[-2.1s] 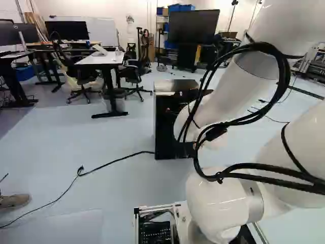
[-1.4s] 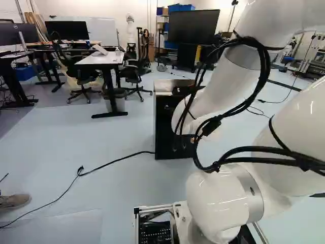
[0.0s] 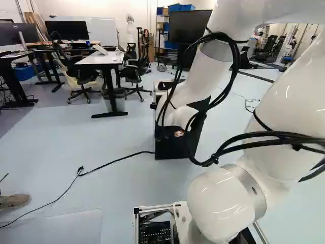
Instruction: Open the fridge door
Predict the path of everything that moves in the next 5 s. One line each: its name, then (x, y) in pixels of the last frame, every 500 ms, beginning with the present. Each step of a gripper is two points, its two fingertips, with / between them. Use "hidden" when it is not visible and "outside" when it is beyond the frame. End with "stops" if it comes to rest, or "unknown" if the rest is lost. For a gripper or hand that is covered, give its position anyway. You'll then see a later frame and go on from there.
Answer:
gripper: (165, 98)/(188, 100) (162, 97)/(183, 101) (159, 95)/(178, 102) (156, 94)/(173, 104) (155, 94)/(169, 106) (155, 94)/(166, 108) (156, 95)/(164, 109) (159, 95)/(165, 109) (162, 95)/(167, 109) stops

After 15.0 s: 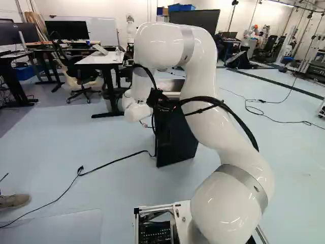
black mini fridge door: (181, 131) (181, 131) (181, 131) (180, 130) (180, 130) (180, 130) (182, 133) (186, 138) (194, 143) (200, 146) (203, 146)
black strap with cord: (81, 174) (81, 174) (81, 174) (81, 174) (81, 174) (81, 174) (81, 174) (83, 175) (84, 176) (87, 177) (88, 178)
gripper: (172, 97)/(176, 108) (169, 99)/(173, 111) (169, 99)/(173, 111) (167, 98)/(171, 110) (166, 97)/(170, 108) (171, 98)/(175, 110) (177, 102)/(182, 114) (183, 108)/(192, 123) (191, 118)/(203, 135) (197, 125)/(212, 144) (202, 125)/(216, 145)

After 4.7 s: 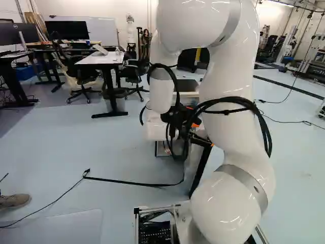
black mini fridge door: (202, 146) (204, 146) (211, 147) (218, 147) (224, 146) (231, 144) (233, 143) stops
black strap with cord: (88, 178) (88, 178) (92, 179) (96, 183) (100, 186) (106, 191) (107, 193) stops
gripper: (198, 126)/(213, 145) (204, 124)/(217, 145) (211, 127)/(225, 146) (219, 124)/(233, 144) (227, 122)/(240, 141) (235, 118)/(249, 135) (236, 118)/(250, 134) (235, 117)/(249, 133) (226, 114)/(238, 131) (216, 110)/(226, 127) (211, 106)/(221, 123)

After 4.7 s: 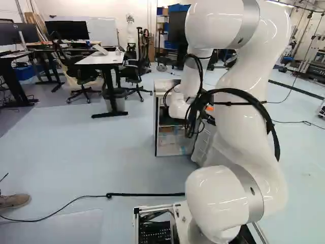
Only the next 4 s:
gripper: (212, 108)/(221, 125) (211, 105)/(220, 122) (210, 102)/(219, 119) (210, 100)/(220, 117) (210, 99)/(221, 115) (203, 98)/(221, 110) (194, 100)/(216, 107) (189, 102)/(213, 106) (184, 105)/(210, 106)

